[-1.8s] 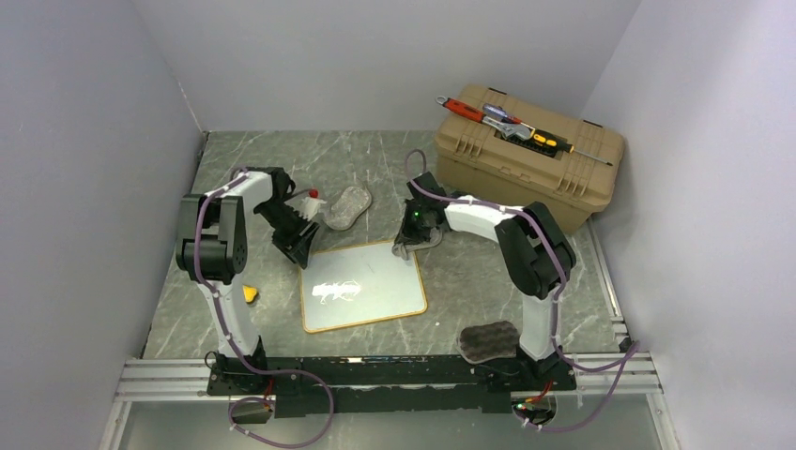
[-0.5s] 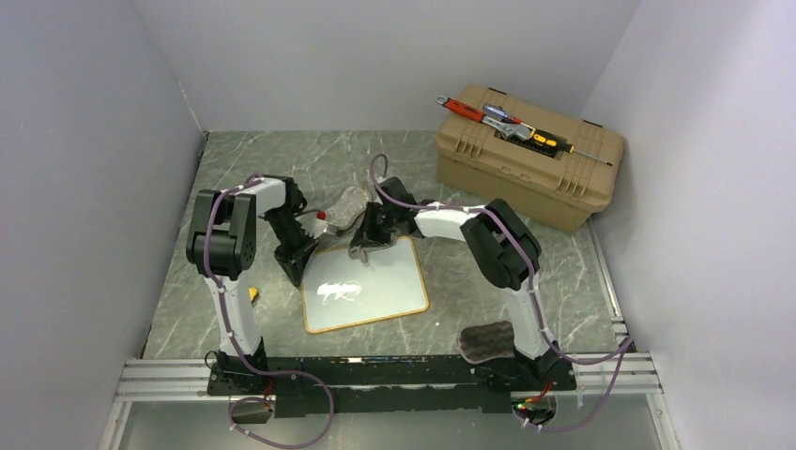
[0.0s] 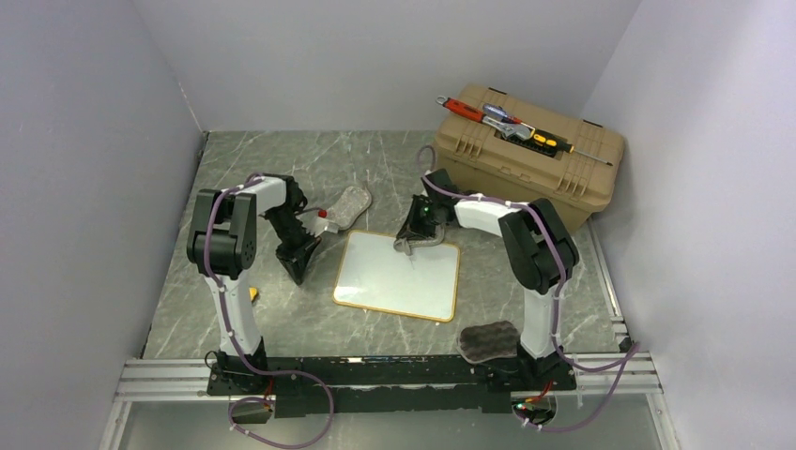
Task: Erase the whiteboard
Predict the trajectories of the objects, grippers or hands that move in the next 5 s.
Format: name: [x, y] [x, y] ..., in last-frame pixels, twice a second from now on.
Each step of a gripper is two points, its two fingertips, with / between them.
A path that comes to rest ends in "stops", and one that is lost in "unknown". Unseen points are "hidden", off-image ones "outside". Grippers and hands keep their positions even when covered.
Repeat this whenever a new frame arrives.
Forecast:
yellow-framed whiteboard: [397, 275] [397, 275] [397, 275] [393, 277] [384, 283] stops
light grey sponge pad: [420, 237] [393, 252] [446, 262] [467, 259] [435, 233] [426, 227] [429, 232] [433, 239] [437, 243] [428, 241] [418, 240]
robot's left gripper: [301, 282]/[301, 282] [324, 240]/[329, 242] [377, 227]/[381, 232] [368, 221]/[371, 225] [342, 259]/[343, 261] [329, 264]/[331, 265] [315, 223]/[333, 237] [334, 233]/[346, 245] [344, 245]/[352, 254] [351, 245]/[357, 253] [355, 248]/[358, 253]
robot's right gripper: [399, 237]/[400, 237] [374, 251]/[375, 251] [457, 254]/[457, 255] [451, 256]/[451, 257] [420, 233]/[421, 233] [401, 224]/[402, 224] [413, 228]/[414, 228] [414, 228]/[415, 228] [419, 238]/[420, 238] [413, 237]/[414, 238] [390, 228]/[390, 228]

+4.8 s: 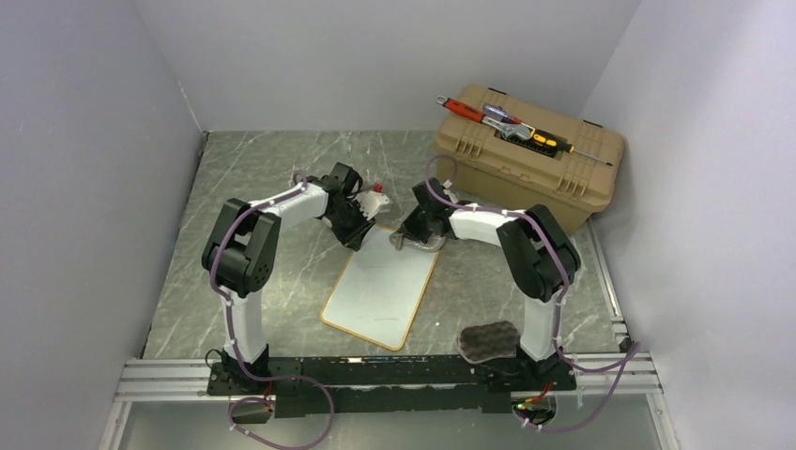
light grey sponge pad: [419, 240] [414, 242] [409, 243] [420, 252] [411, 254] [398, 239] [429, 256] [432, 255] [396, 263] [391, 267] [398, 273]
robot's right gripper: [401, 232]/[401, 233] [411, 237]/[411, 238] [380, 227]/[380, 227] [398, 240]/[399, 241] [405, 252]/[405, 253] [381, 231]/[381, 232] [411, 247]/[412, 247] [407, 246]/[407, 247] [373, 255]/[374, 255] [390, 260]/[391, 261] [392, 273]/[393, 273]

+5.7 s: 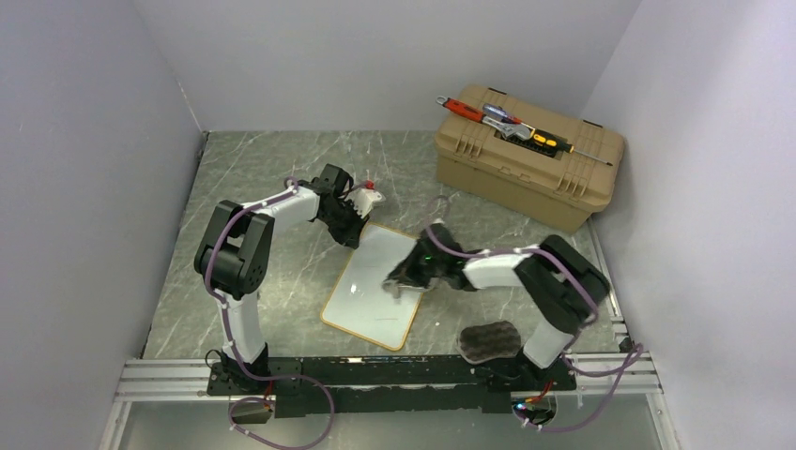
yellow-framed whiteboard: [381, 286] [381, 286] [381, 286] [381, 286] [381, 286] [385, 291] [390, 297] [395, 301] [400, 304] stops
light grey sponge pad: [409, 282] [461, 249] [476, 251] [478, 254] [478, 254] [478, 254] [478, 254] hidden hidden hidden hidden
robot's left gripper: [355, 249]/[356, 250] [346, 231]/[350, 236] [311, 220]/[331, 238] [311, 275]/[326, 294] [322, 272]/[329, 280] [339, 272]/[340, 273] [344, 286]/[344, 286] [350, 299]/[350, 299] [361, 293]/[361, 293] stops
robot's right gripper: [392, 277]/[392, 277] [439, 238]/[440, 238] [458, 251]/[469, 256] [435, 248]/[460, 257] [419, 279]/[445, 288] [404, 273]/[427, 285] [411, 273]/[431, 286] [418, 266]/[438, 279] [429, 279]/[448, 293] stops

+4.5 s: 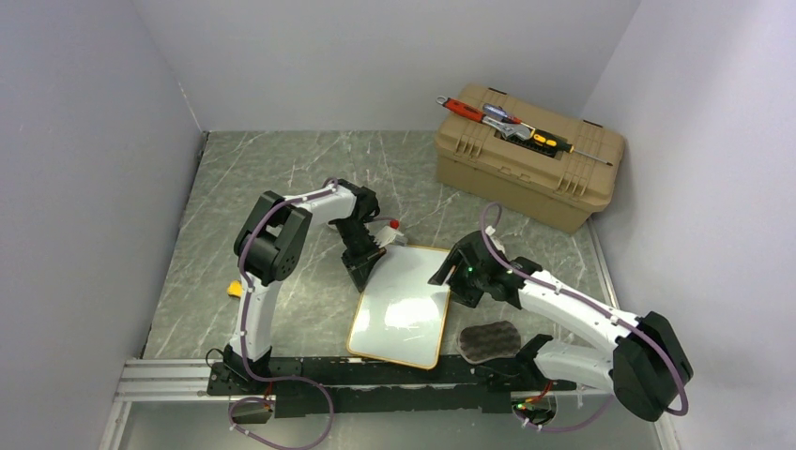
yellow-framed whiteboard: [400, 305] [400, 305] [407, 302] [414, 302] [414, 302] [409, 301] [404, 284] [404, 253] [389, 244] [372, 262] [365, 284]
robot's left gripper: [364, 290]/[364, 290] [364, 291]/[364, 291] [370, 286]/[370, 286] [379, 279]/[379, 279] [379, 279]/[379, 279] [376, 280]/[376, 280] [372, 269]/[383, 279] [333, 197]/[351, 213] [240, 159]/[276, 168] [239, 187]/[274, 188] [238, 191]/[273, 192]
robot's right gripper: [430, 280]/[450, 294] [430, 277]/[449, 292] [433, 275]/[453, 290] [447, 277]/[464, 293] [447, 279]/[465, 292] [428, 286]/[441, 293] [414, 271]/[414, 272] [411, 243]/[411, 243] [374, 226]/[375, 226] [363, 258]/[363, 257] [356, 277]/[356, 276]

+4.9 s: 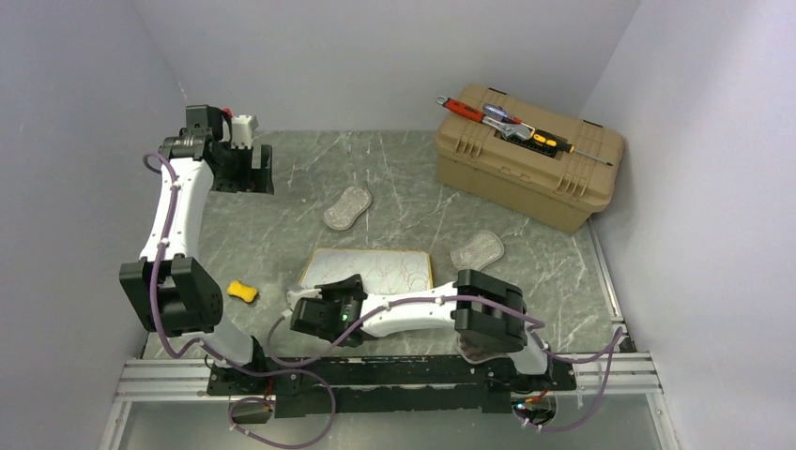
light grey sponge pad: [478, 254] [478, 254] [478, 254] [478, 254] [478, 254] [476, 254] [460, 253] [388, 226] [369, 228] [355, 232] [355, 236]
robot's left gripper: [238, 190]/[273, 191] [244, 199]/[278, 199] [246, 201]/[280, 202] [247, 202]/[280, 204] [249, 205]/[282, 207] [251, 208]/[283, 210] [263, 205]/[291, 210] [322, 224]/[337, 253] [320, 222]/[334, 260] [328, 231]/[328, 232] [329, 231]/[329, 231]
robot's right gripper: [356, 276]/[356, 276] [350, 300]/[351, 279] [342, 311]/[355, 279] [350, 297]/[378, 269] [451, 240]/[483, 243] [447, 258]/[467, 260] [443, 247]/[444, 247] [377, 214]/[377, 215] [345, 216]/[345, 217] [338, 220]/[338, 221] [338, 223]/[342, 231]

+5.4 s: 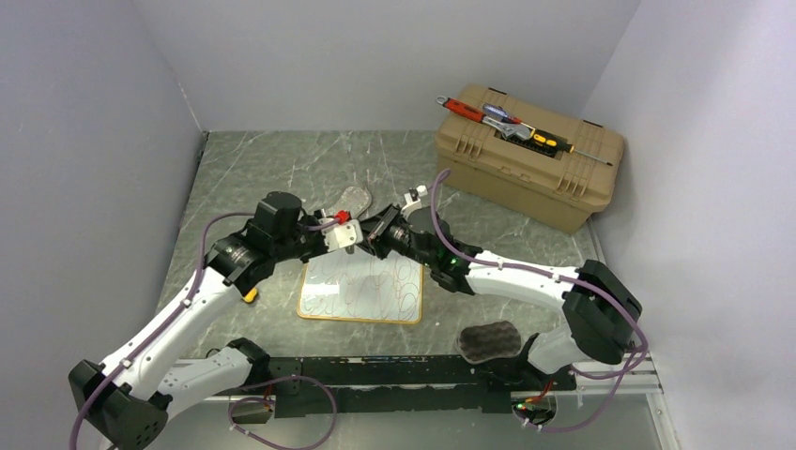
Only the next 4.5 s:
light grey sponge pad: [362, 239] [405, 261] [447, 281] [432, 274] [432, 274] [425, 267] [392, 257] [423, 257] [377, 254] [388, 255]
robot's left gripper: [331, 232]/[332, 234] [311, 223]/[332, 252] [276, 234]/[303, 250] [275, 253]/[299, 264] [291, 262]/[308, 269] [296, 262]/[305, 266] [298, 261]/[304, 266] [298, 261]/[302, 264] [299, 261]/[302, 263] [312, 259]/[317, 262]
robot's right gripper: [342, 228]/[342, 228] [405, 259]/[405, 259] [433, 280]/[434, 280] [409, 273]/[410, 273] [406, 278]/[406, 278] [402, 263]/[403, 263] [370, 255]/[370, 256] [399, 254]/[399, 254] [358, 250]/[358, 250] [367, 250]/[367, 251]

